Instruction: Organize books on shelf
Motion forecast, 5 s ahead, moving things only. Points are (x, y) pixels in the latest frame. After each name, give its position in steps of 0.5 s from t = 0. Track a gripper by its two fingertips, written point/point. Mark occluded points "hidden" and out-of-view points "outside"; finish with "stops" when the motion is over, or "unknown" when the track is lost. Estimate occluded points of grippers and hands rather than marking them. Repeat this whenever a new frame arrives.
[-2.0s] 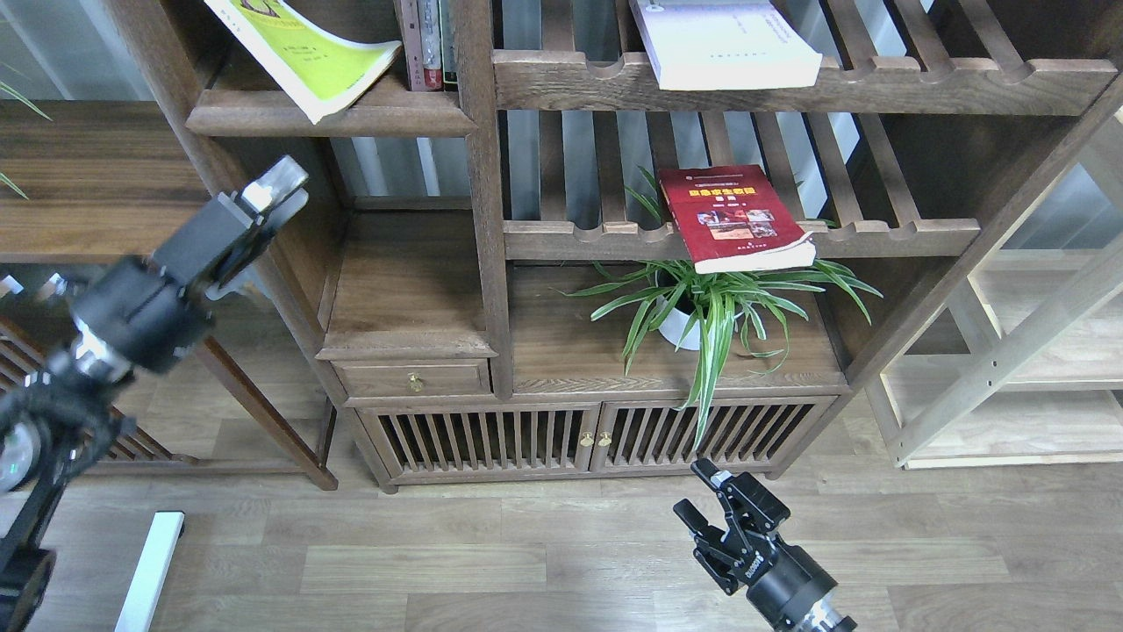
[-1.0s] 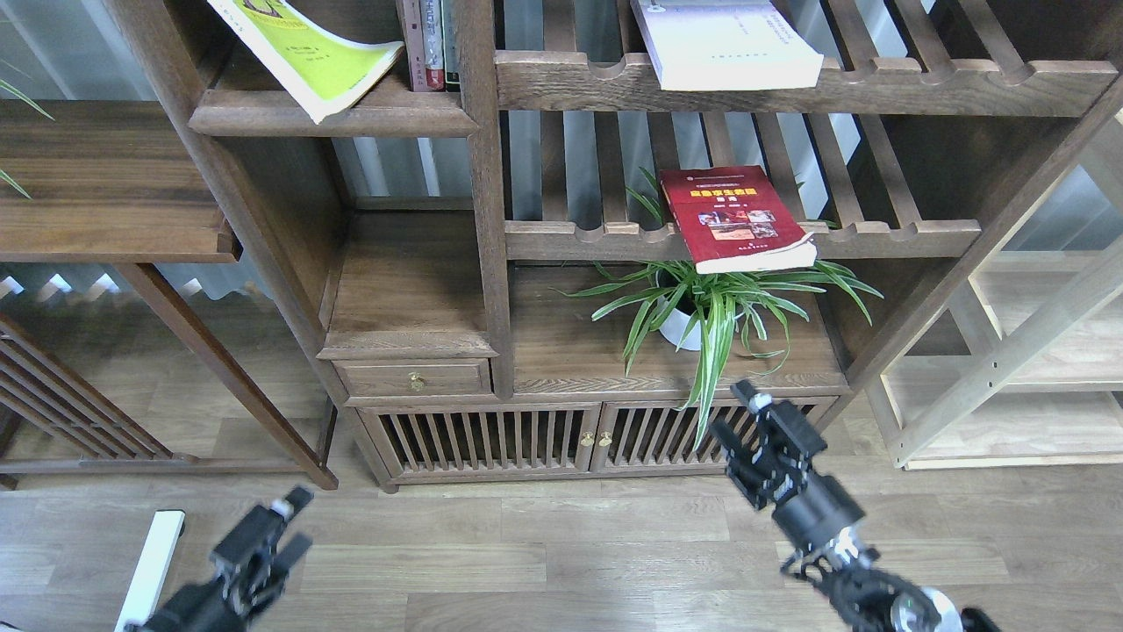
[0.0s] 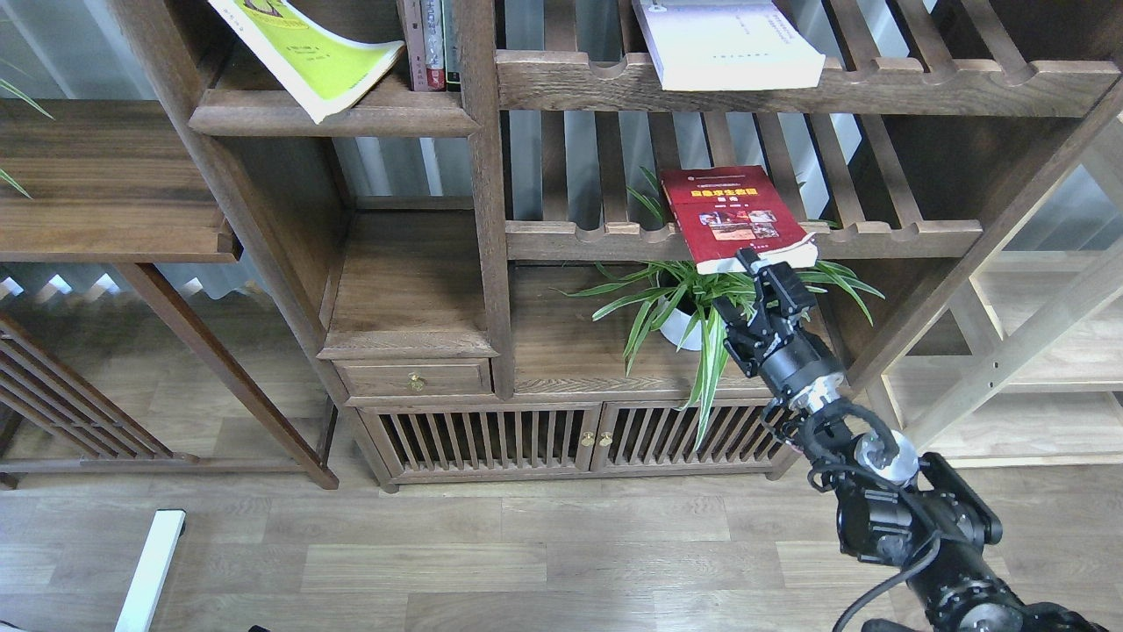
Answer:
red book: (733, 218) (733, 218) (733, 218) (733, 218) (733, 218) (732, 206) (746, 230) (713, 257) (706, 309) (681, 418) (638, 455)
robot's left gripper: outside outside outside outside outside outside outside (219, 577)/(287, 597) (218, 529)/(285, 549) (235, 507)/(299, 537) (278, 444)/(339, 486)
robot's right gripper: (752, 272)/(696, 287) (788, 253)/(730, 258) (783, 248)/(733, 256) (749, 240)/(704, 249) (749, 245)/(721, 250) (741, 231)/(729, 232) (752, 267)/(743, 269) (725, 291)/(716, 294) (719, 335)/(709, 339) (706, 448)/(696, 453) (655, 490)/(644, 497)

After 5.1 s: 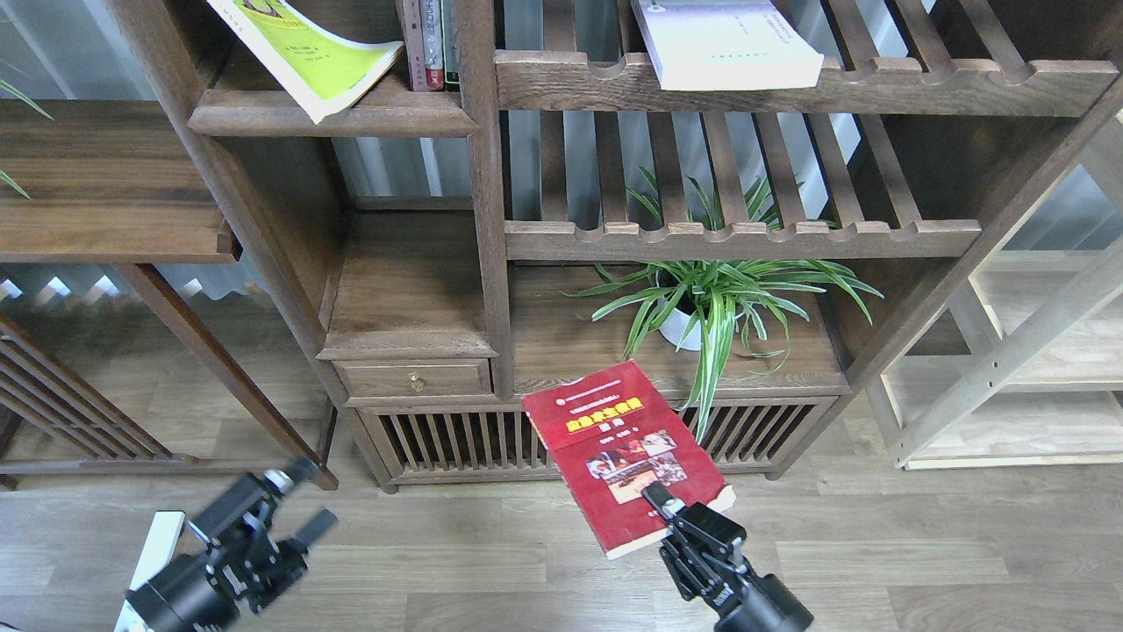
red book: (626, 458) (541, 492) (467, 535) (449, 528) (439, 512) (440, 504) (437, 508) (438, 511) (442, 499) (444, 489) (447, 478)
robot's left gripper: (314, 473)/(369, 524) (356, 544)/(396, 619) (346, 537)/(384, 600) (375, 527)/(415, 585) (360, 492)/(399, 538) (392, 491)/(428, 530) (369, 488)/(403, 524) (347, 475)/(386, 538) (384, 451)/(425, 510) (385, 449)/(421, 490) (411, 450)/(444, 487)
robot's right gripper: (643, 486)/(633, 494) (565, 521)/(554, 532) (504, 571)/(494, 585) (488, 554)/(478, 569) (475, 539)/(466, 554) (481, 526)/(472, 540) (479, 529)/(469, 544) (475, 534)/(465, 549) (479, 520)/(469, 535) (485, 498)/(475, 513) (486, 494)/(476, 509)

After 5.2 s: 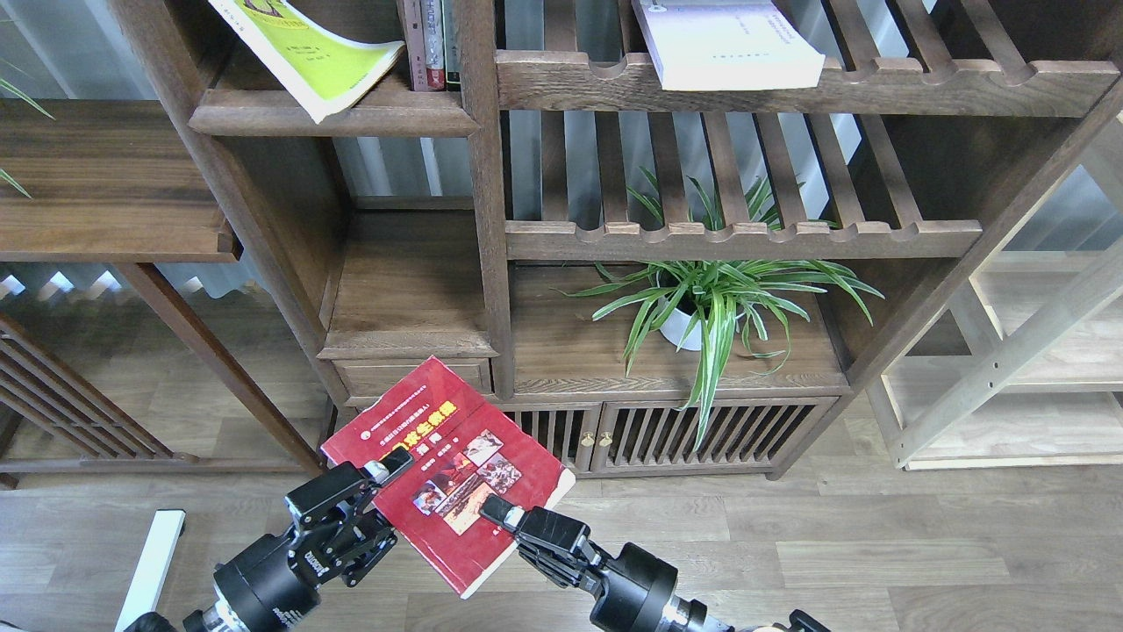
red book: (447, 474) (446, 470) (447, 466) (436, 462) (421, 458) (359, 444) (230, 406) (131, 241) (110, 70) (102, 11) (199, 0)
robot's left gripper: (412, 454)/(443, 487) (443, 458)/(469, 486) (424, 462)/(440, 478) (426, 460)/(439, 472) (427, 463)/(433, 468) (367, 445)/(372, 449) (257, 428)/(262, 432) (100, 284)/(107, 289) (61, 26)/(69, 33) outside outside
robot's right gripper: (487, 496)/(477, 511) (488, 492)/(477, 508) (488, 490)/(478, 505) (483, 495)/(473, 511) (485, 494)/(468, 519) (533, 477)/(502, 522) (627, 487)/(592, 523) (632, 500)/(597, 536) (634, 502)/(599, 538) (627, 497)/(592, 534) (624, 495)/(589, 531)

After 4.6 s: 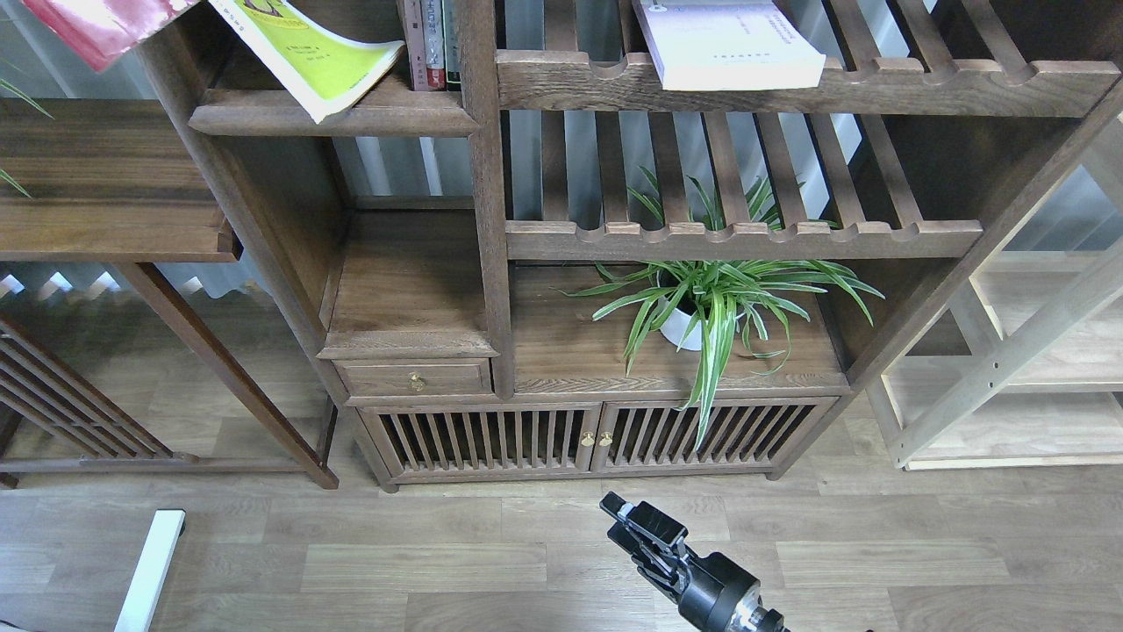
red book: (96, 0) (242, 0) (256, 0) (288, 5) (321, 15) (335, 31) (335, 32) (328, 9) (326, 21) stops
yellow-green book: (302, 42) (302, 42) (302, 42) (302, 42) (305, 49) (314, 59) (316, 61) (311, 51) (307, 47) stops
robot's left gripper: outside outside outside outside outside outside outside/(330, 29) outside outside/(409, 20) outside/(462, 47) (317, 55)/(389, 147)
robot's right gripper: (626, 497)/(591, 533) (624, 493)/(589, 529) (632, 484)/(595, 517) (645, 486)/(606, 515) (685, 512)/(646, 537) (689, 518)/(650, 543) (688, 518)/(649, 543) (685, 521)/(646, 546) (685, 522)/(647, 548) (691, 506)/(651, 531) (681, 433)/(639, 457)

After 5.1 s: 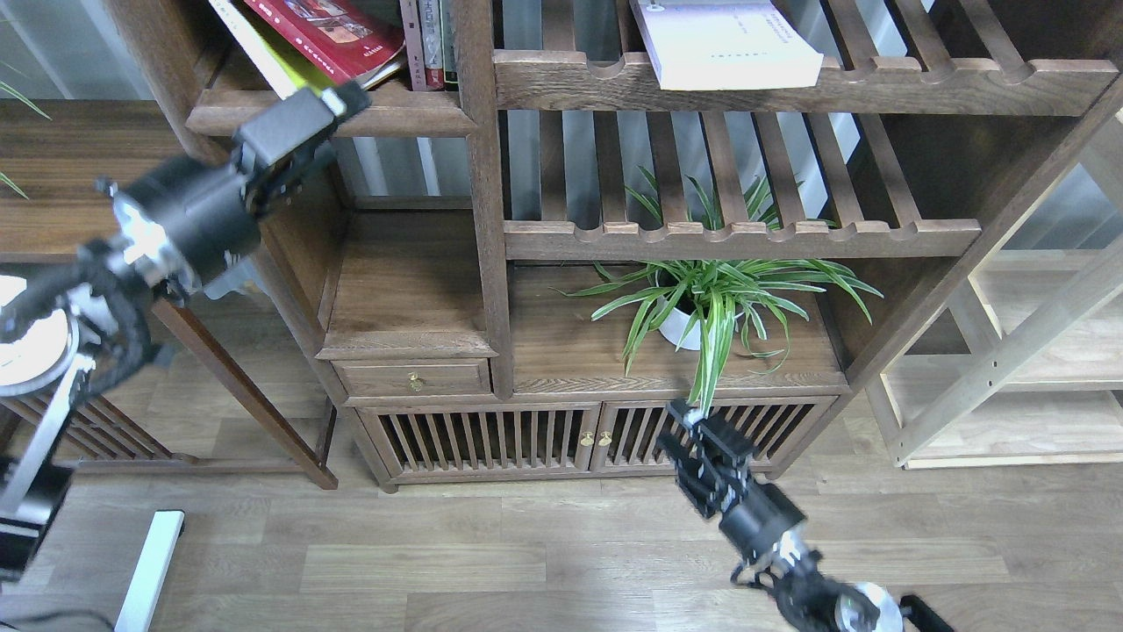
white book: (725, 37) (725, 37) (726, 35) (728, 29) (728, 34) (728, 35) (728, 35) (727, 34) (724, 28) (754, 31) (789, 37)
robot's left gripper: (312, 98)/(385, 183) (276, 278)/(347, 337) (265, 393)/(333, 432) (274, 401)/(341, 440) (276, 402)/(343, 441) (280, 401)/(346, 441) (279, 404)/(345, 444) (279, 401)/(345, 441) (276, 400)/(342, 440) (274, 400)/(340, 440) (276, 382)/(343, 420)
robot's right gripper: (685, 393)/(642, 416) (693, 258)/(645, 279) (712, 163)/(661, 182) (786, 75)/(729, 94) (786, 64)/(725, 86) (772, 95)/(713, 124) (746, 84)/(689, 109) (740, 52)/(685, 74) (733, 43)/(708, 52) (754, 69)/(740, 74) (767, 89)/(755, 94)

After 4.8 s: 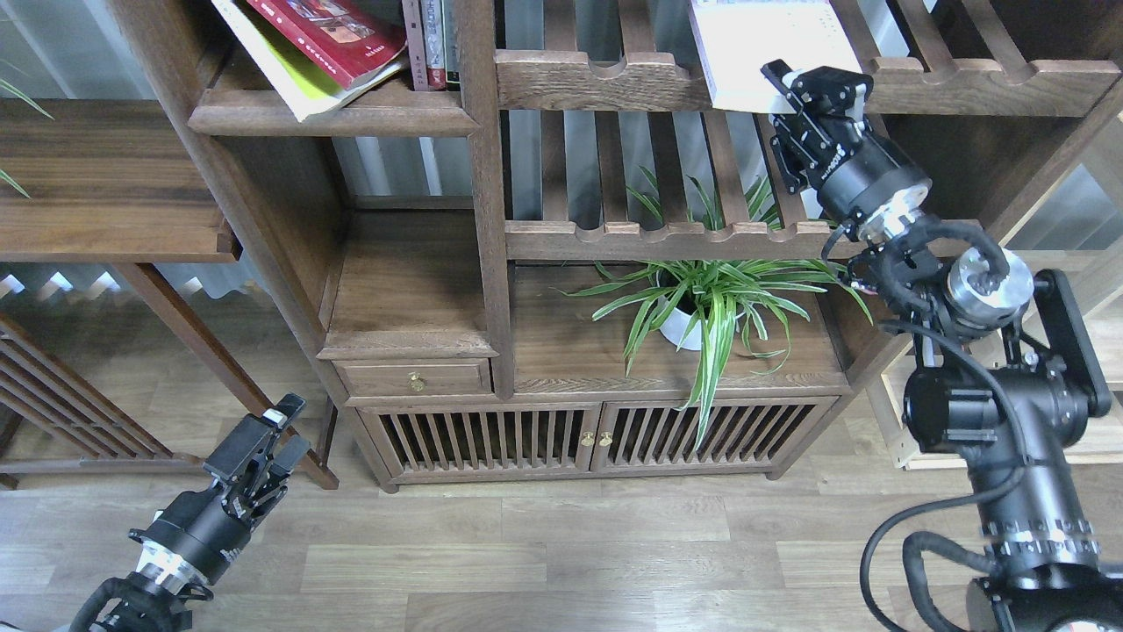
white book: (776, 44) (811, 25) (830, 81) (851, 130) (856, 236) (767, 358) (679, 408) (598, 439) (537, 459) (534, 451) (530, 450)
robot's left gripper: (279, 396)/(345, 436) (280, 379)/(346, 418) (276, 321)/(343, 355) (352, 307)/(410, 350) (379, 319)/(434, 365) (428, 369)/(477, 421) (460, 415)/(510, 473) (482, 436)/(529, 490) (499, 431)/(530, 463) (498, 425)/(523, 450) (501, 442)/(520, 463)
robot's right gripper: (764, 91)/(751, 95) (793, 59)/(781, 62) (814, 129)/(802, 132) (828, 201)/(818, 203) (858, 283)/(849, 285) (773, 406)/(766, 408) (629, 474)/(623, 479) (562, 509)/(555, 516) (555, 500)/(547, 507) stops

